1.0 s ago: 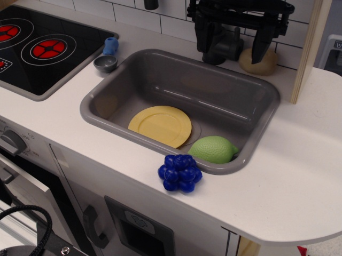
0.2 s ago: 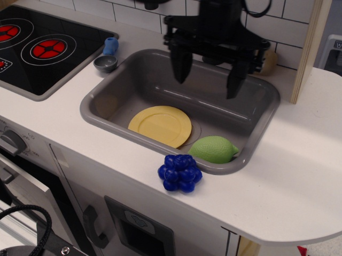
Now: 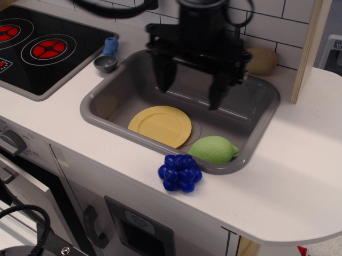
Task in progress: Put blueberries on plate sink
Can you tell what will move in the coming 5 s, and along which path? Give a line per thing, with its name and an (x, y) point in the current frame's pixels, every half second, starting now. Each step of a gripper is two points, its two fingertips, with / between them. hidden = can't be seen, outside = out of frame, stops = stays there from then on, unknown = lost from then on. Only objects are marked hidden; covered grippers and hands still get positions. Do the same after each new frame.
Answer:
blue toy blueberry cluster: (180, 173) (180, 173) (180, 173) (180, 173) (180, 173) (183, 177) (193, 161) (186, 112) (166, 91) (161, 106) (161, 115)
black robot gripper: (164, 92)/(213, 109) (147, 124)/(194, 147) (153, 149)/(197, 174) (155, 157)/(199, 184) (157, 165)/(200, 192) (161, 170)/(201, 194) (174, 155)/(212, 175) (166, 110)/(207, 122) (146, 92)/(184, 97) (145, 106)/(179, 112) (145, 115)/(178, 122)

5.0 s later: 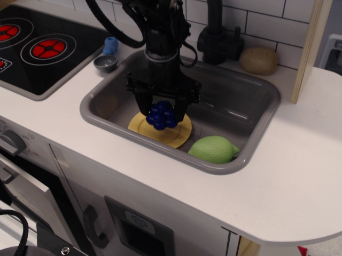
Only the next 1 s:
blue toy blueberry cluster: (161, 115) (154, 119) (154, 119)
black robot gripper: (145, 115)/(178, 122) (140, 107)/(178, 113) (143, 90)/(184, 95)

